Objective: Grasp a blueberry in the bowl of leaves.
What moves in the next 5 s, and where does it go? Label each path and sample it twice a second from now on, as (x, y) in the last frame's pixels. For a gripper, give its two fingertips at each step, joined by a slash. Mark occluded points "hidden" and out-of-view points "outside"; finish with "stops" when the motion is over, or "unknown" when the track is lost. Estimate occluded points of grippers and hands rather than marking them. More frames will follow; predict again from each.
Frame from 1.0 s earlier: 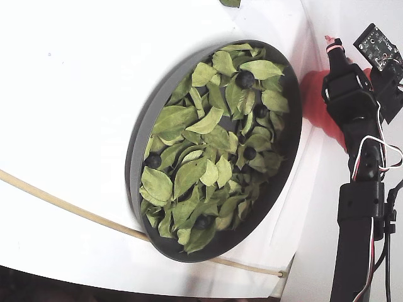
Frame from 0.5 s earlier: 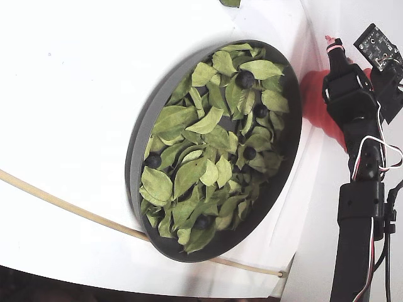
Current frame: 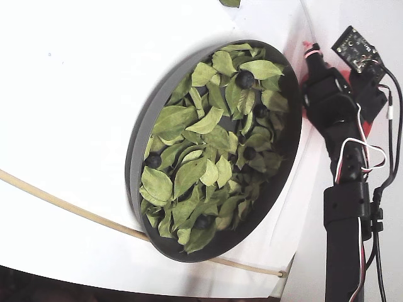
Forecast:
gripper: (323, 63)/(318, 54) (323, 66)/(317, 57) (337, 67)/(331, 58) (339, 75)/(333, 66) (341, 86)/(335, 77) (339, 102)/(333, 93) (345, 117)/(340, 108) (336, 141)/(331, 133) (326, 154)/(321, 146) (324, 158)/(319, 150) (300, 159)/(294, 151)

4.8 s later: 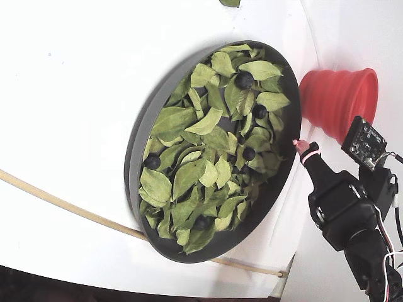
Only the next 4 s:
gripper: (310, 158)/(305, 150) (291, 157)/(285, 149) (289, 143)/(284, 134) (284, 130)/(279, 121) (276, 123)/(271, 114) (271, 120)/(266, 111) (270, 117)/(265, 108) (265, 117)/(262, 113) (262, 119)/(261, 117)

